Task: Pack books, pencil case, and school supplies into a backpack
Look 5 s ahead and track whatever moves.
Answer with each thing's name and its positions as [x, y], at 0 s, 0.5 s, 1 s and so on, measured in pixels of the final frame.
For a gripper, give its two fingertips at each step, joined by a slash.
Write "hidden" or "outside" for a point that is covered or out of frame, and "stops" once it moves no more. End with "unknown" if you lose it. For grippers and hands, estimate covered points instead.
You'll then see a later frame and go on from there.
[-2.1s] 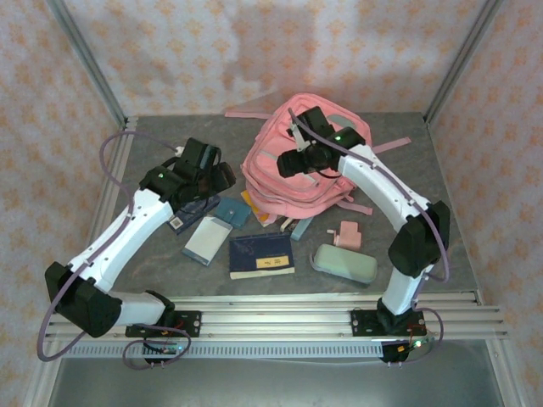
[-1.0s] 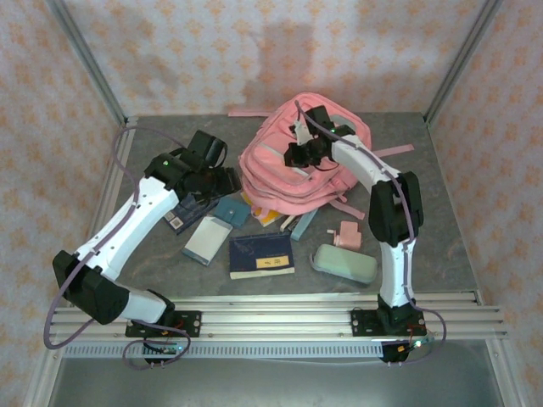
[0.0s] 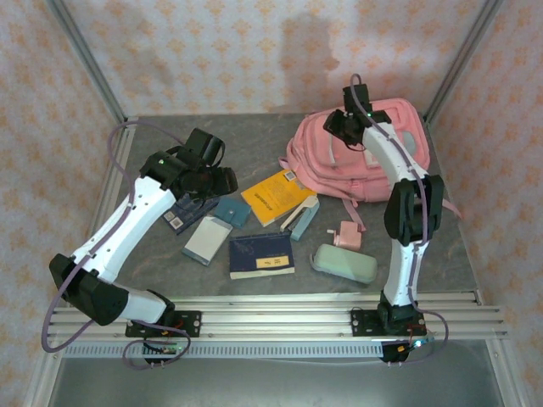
pink backpack: [358, 153] [359, 153] [359, 153] [359, 153] [359, 153] [359, 153] [359, 153] [355, 153] [332, 149] [320, 152] [313, 159]
blue and cream stapler: [301, 217] [301, 217] [301, 217] [301, 217] [295, 211] [278, 195] [261, 179] [244, 177] [241, 162] [255, 150] [265, 150]
robot's left gripper: [214, 194]/[234, 189] [259, 204]/[283, 212] [281, 215]/[297, 224] [288, 213]/[299, 218] [298, 218]/[299, 219] [288, 196]/[290, 197] [257, 177]/[259, 177] [233, 186]/[236, 186] [234, 170]/[237, 170] [255, 151]/[257, 151] [264, 157]/[266, 157]
robot's right gripper: [322, 128]/[334, 132] [338, 167]/[353, 171] [353, 189]/[367, 195] [352, 197]/[365, 202] [352, 198]/[365, 202] [341, 159]/[359, 164] [318, 136]/[333, 141] [318, 140]/[318, 140] [311, 112]/[311, 112] [303, 115]/[303, 115] [292, 127]/[293, 128]

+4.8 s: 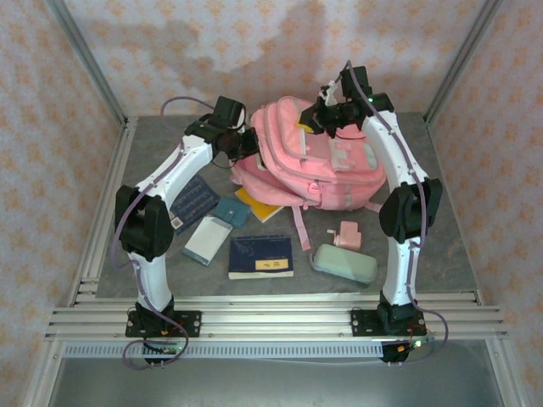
pink backpack: [312, 157] [314, 161] [322, 165] [331, 165] [332, 165] [331, 166] [320, 167] [320, 167] [322, 166] [321, 165] [318, 164]
blue and cream stapler: [265, 150] hidden [292, 155] [294, 154] [295, 154] [295, 154] [288, 151] [288, 150] [295, 148] hidden hidden
robot's left gripper: [261, 151]/[262, 150] [273, 153]/[274, 152] [292, 152]/[293, 152] [295, 151]/[296, 150] [296, 153]/[297, 152] [295, 155]/[296, 154] [281, 153]/[283, 152] [286, 153]/[288, 152] [283, 155]/[285, 154] [310, 153]/[313, 151] [313, 155]/[330, 145]
robot's right gripper: [292, 125]/[292, 125] [285, 124]/[296, 129] [274, 126]/[290, 129] [272, 138]/[290, 138] [274, 145]/[294, 141] [289, 144]/[289, 144] [286, 131]/[286, 131] [292, 133]/[292, 133] [298, 119]/[298, 119] [289, 119]/[289, 119] [293, 115]/[293, 115]

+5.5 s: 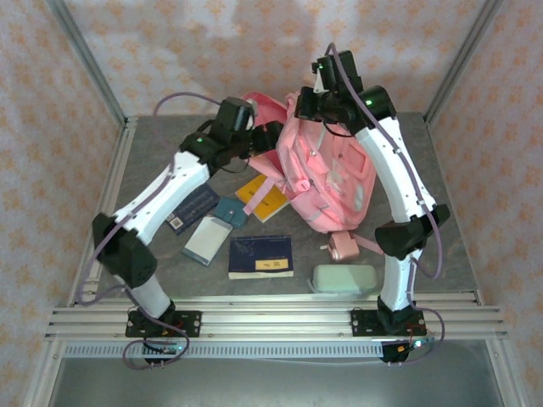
pink backpack: [316, 164] [327, 172] [331, 176] [329, 176] [333, 176] [333, 176] [333, 176] [333, 176] [333, 176] [333, 176] [340, 173]
pink pencil sharpener: [343, 246] [343, 247] [344, 248] [344, 248] [344, 248] [344, 248] [337, 247] [322, 246] [317, 239] [284, 212] [234, 197]
robot's left gripper: [266, 146]/[287, 138] [247, 176]/[270, 174] [254, 196]/[278, 201] [306, 219]/[334, 229] [323, 244]/[355, 251] [328, 249]/[360, 250] [330, 247]/[355, 249] [311, 241]/[336, 247] [311, 237]/[328, 241] [286, 202]/[306, 205] [224, 188]/[244, 184]
robot's right gripper: [294, 108]/[294, 108] [307, 103]/[307, 103] [295, 119]/[316, 116] [365, 178]/[390, 185] [394, 215]/[420, 226] [411, 229]/[435, 241] [406, 233]/[430, 246] [401, 232]/[424, 244] [392, 229]/[415, 239] [355, 202]/[365, 205] [347, 209]/[349, 210]

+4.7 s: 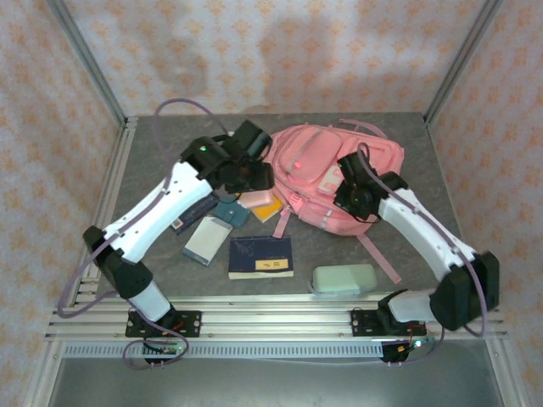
pink backpack: [333, 176] [344, 171] [350, 169] [350, 169] [351, 168] [353, 169] [339, 181] [339, 181] stops
pink pencil sharpener: [255, 196] [221, 198] [210, 201] [207, 203] [208, 204] [209, 203] [212, 200] [212, 201] [222, 197] [238, 190] [255, 183]
robot's left gripper: [249, 188]/[269, 186] [212, 190]/[232, 185] [200, 192]/[220, 188] [196, 195]/[216, 191] [196, 197]/[217, 193] [198, 195]/[219, 190] [201, 191]/[221, 187] [201, 192]/[221, 187] [201, 195]/[221, 190] [203, 194]/[223, 190] [241, 180]/[258, 173]
robot's right gripper: [335, 205]/[340, 207] [372, 197]/[374, 198] [302, 126]/[318, 127] [277, 150]/[292, 152] [286, 157]/[286, 157] [290, 144]/[290, 144] [261, 177]/[278, 175] [282, 176]/[307, 168] [291, 187]/[299, 184] [298, 165]/[298, 165] [313, 159]/[313, 159]

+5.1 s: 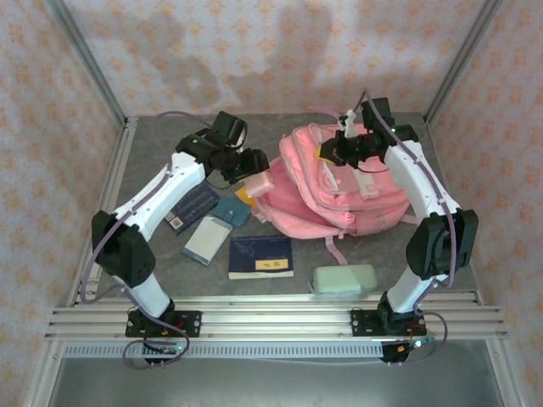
pink backpack: [335, 184] [335, 182] [331, 178] [325, 171] [329, 172] [342, 176] [356, 184] [361, 191] [361, 196] stops
pink pencil sharpener: [258, 181] [287, 171] [296, 179] hidden hidden hidden hidden hidden hidden hidden hidden
robot's left gripper: [252, 177]/[268, 170] [285, 166]/[297, 157] [299, 178]/[311, 168] [344, 186]/[355, 176] [344, 195]/[365, 180] [322, 177]/[345, 163] [290, 171]/[317, 159] [221, 192]/[252, 180] [210, 216]/[242, 210] [222, 224]/[254, 222] [230, 218]/[261, 216]
robot's right gripper: [313, 156]/[313, 156] [316, 152]/[316, 152] [317, 143]/[317, 143] [313, 127]/[313, 127] [313, 128]/[313, 128] [342, 139]/[342, 139] [350, 144]/[350, 144] [332, 167]/[333, 168] [317, 178]/[335, 177] [343, 256]/[353, 258] [331, 272]/[336, 274]

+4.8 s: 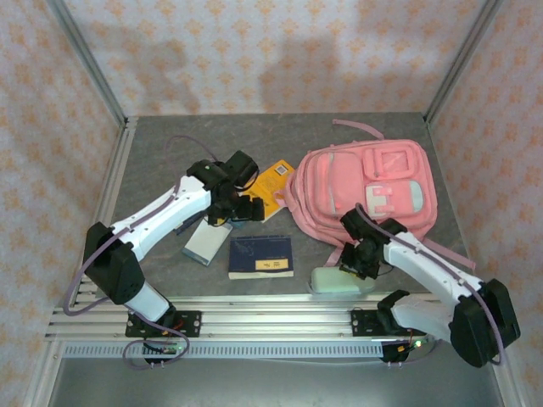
pink backpack: [361, 196] [361, 196] [361, 196] [361, 196] [361, 196] [362, 191] [361, 187] [356, 187] [351, 187] [346, 195] [343, 201]
mint green pencil case: [343, 281] [327, 267] [324, 264] [324, 264] [323, 265] [326, 257] [327, 246] [321, 234] [316, 229] [306, 223] [260, 200]
robot's left gripper: [228, 223]/[259, 222] [231, 217]/[262, 217] [259, 220]/[288, 228] [255, 222]/[285, 228] [248, 221]/[278, 226] [241, 220]/[272, 225] [255, 207]/[285, 213] [278, 216]/[305, 226] [298, 232]/[319, 246] [307, 241]/[313, 245] [245, 205]/[253, 206]
robot's right gripper: [339, 275]/[345, 276] [316, 246]/[323, 248] [330, 243]/[350, 250] [340, 248]/[355, 277] [333, 249]/[344, 277] [337, 256]/[344, 271] [336, 220]/[348, 232] [324, 206]/[338, 215] [322, 201]/[332, 213] [321, 193]/[341, 212] [318, 181]/[350, 188]

